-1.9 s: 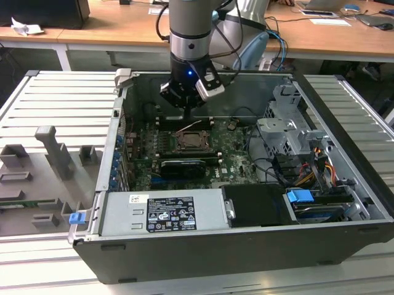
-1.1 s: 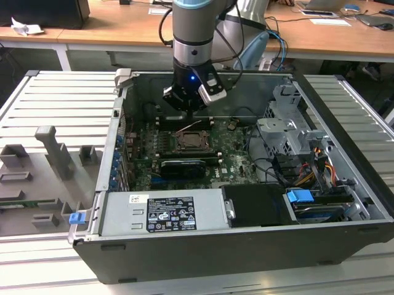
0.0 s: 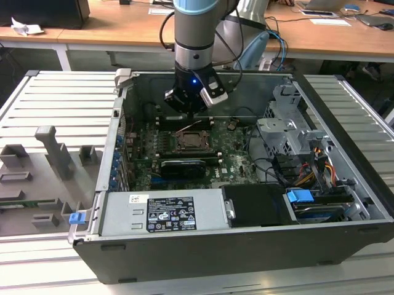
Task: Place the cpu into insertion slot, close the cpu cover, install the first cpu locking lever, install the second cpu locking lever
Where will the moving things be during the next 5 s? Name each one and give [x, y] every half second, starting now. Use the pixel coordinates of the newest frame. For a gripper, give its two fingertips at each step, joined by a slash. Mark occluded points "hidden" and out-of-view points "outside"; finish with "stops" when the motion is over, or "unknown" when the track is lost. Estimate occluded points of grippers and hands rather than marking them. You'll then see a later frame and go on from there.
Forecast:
gripper: [191, 124]/[191, 125] [194, 126]/[194, 126] [197, 129]/[197, 129] stops

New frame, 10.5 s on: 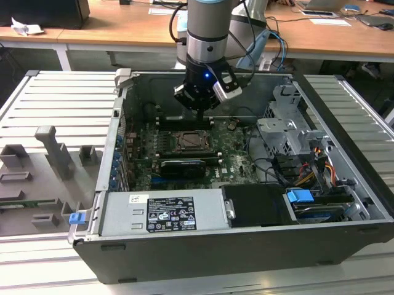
gripper: [200, 122]/[200, 122] [200, 124]/[200, 124] [201, 127]/[201, 127] [201, 130]/[201, 130] [202, 134]/[201, 134] [202, 138]/[201, 138] [200, 142]/[200, 142] [191, 144]/[190, 144] [189, 147]/[189, 147] [182, 148]/[182, 148] [181, 150]/[181, 150]

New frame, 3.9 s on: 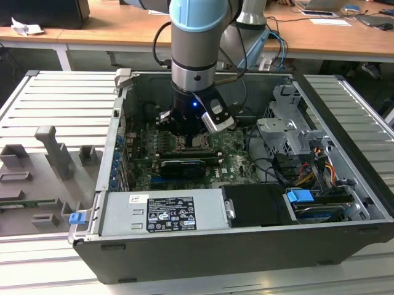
metal cpu locking lever: [191, 143] [191, 144] [191, 146] [191, 147] [190, 148] stops
gripper: [189, 147]/[189, 147] [183, 148]/[183, 148] [181, 150]/[181, 150] [179, 150]/[179, 150] [178, 152]/[178, 152] [178, 154]/[178, 154] [178, 154]/[178, 154] [177, 154]/[177, 154] stops

